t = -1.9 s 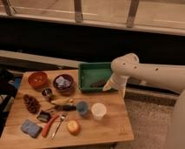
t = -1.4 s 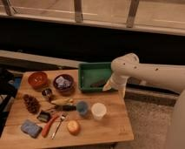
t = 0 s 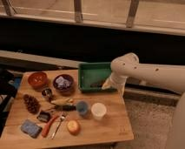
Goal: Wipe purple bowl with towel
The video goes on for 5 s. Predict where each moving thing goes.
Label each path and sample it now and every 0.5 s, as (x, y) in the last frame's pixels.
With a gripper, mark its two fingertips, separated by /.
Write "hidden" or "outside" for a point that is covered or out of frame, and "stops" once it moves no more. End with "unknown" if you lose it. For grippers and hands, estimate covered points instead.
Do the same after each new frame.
robot's right gripper: (106, 88)/(124, 94) (89, 79)/(107, 83) (76, 71)/(94, 74) (73, 72)/(91, 75) (61, 75)/(78, 77) (59, 76)/(76, 78) (59, 76)/(74, 79) (57, 77)/(72, 80) (55, 78)/(70, 80) (60, 79)/(68, 80) (63, 80)/(64, 81)

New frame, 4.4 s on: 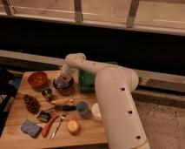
robot's right gripper: (58, 79)/(69, 80) (63, 80)/(64, 81) (66, 80)/(67, 80) (66, 74)/(67, 74) (60, 75)/(61, 75) (67, 80)/(68, 80) (68, 78)/(69, 78) (59, 75)/(60, 75) (60, 79)/(62, 79) (66, 81)/(67, 81) (64, 73)/(65, 73)

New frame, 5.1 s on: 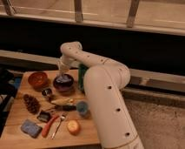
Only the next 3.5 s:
light blue towel: (63, 79) (63, 82) (63, 84) (65, 81) (62, 83) (62, 84) (62, 82) (60, 81)
robot's right gripper: (64, 72)/(65, 72) (61, 77)/(62, 77) (63, 79)/(64, 79) (68, 74)/(69, 74) (62, 76)/(63, 76) (62, 80)/(63, 80) (62, 75)/(63, 75) (57, 77)/(58, 77)

